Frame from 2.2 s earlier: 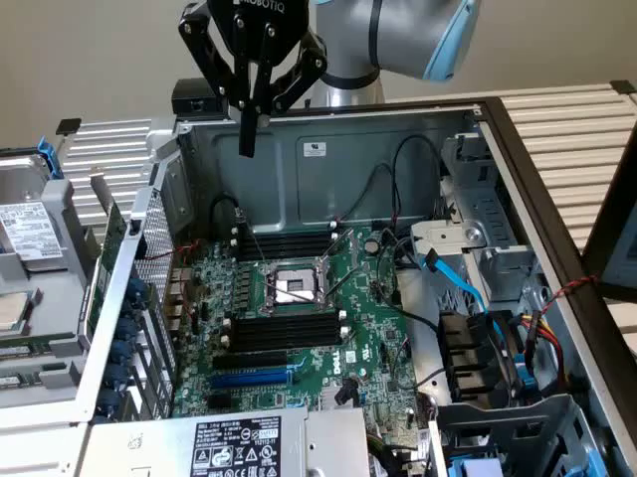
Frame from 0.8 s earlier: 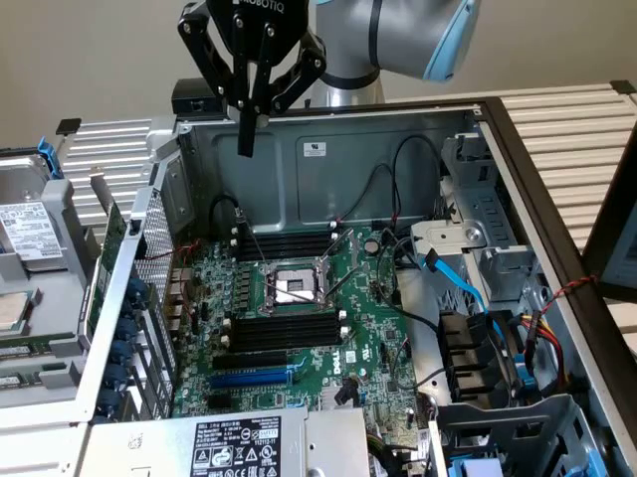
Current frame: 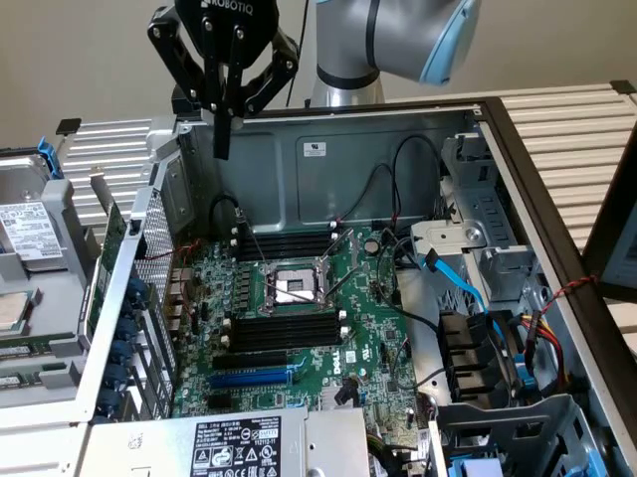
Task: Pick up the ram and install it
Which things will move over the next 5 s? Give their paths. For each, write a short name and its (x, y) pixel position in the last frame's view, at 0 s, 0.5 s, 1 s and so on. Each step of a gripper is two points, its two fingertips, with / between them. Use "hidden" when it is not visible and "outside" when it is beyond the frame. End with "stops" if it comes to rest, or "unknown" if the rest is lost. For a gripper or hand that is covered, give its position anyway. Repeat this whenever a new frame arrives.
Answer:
black two-finger gripper: (217, 158)/(225, 159) (225, 160)/(232, 160) (237, 161)/(245, 161) (244, 162)/(252, 162) (247, 162)/(255, 162) (232, 163)/(239, 163) (212, 165)/(219, 165) (188, 167)/(196, 167) (164, 169)/(172, 169) (140, 171)/(148, 171) (116, 174)/(124, 173)

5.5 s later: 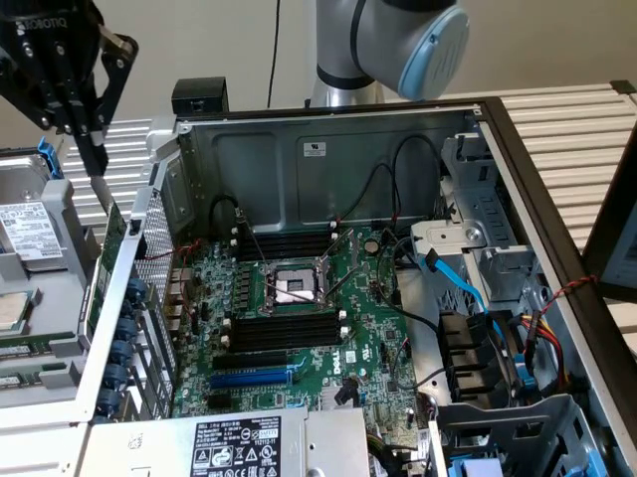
black two-finger gripper: (92, 176)/(101, 175) (67, 178)/(76, 177) (43, 180)/(52, 179) (19, 183)/(28, 182) (0, 185)/(9, 184) outside outside outside outside outside outside

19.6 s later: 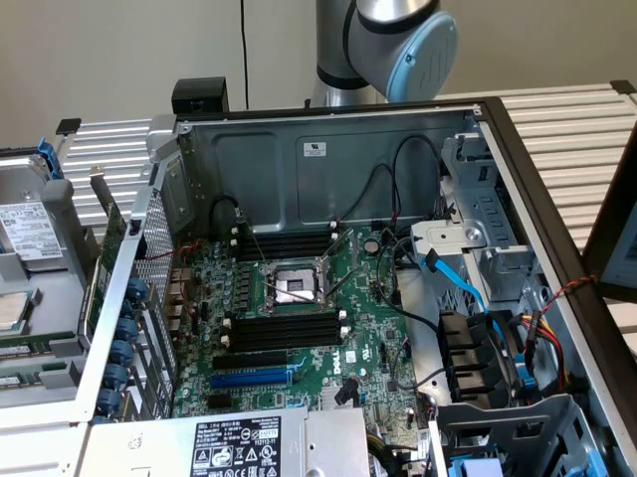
black two-finger gripper: outside outside outside outside outside (0, 319)/(5, 298) (2, 326)/(8, 304) (4, 334)/(11, 312) (7, 342)/(15, 319) (11, 350)/(19, 328) (14, 355)/(22, 333)

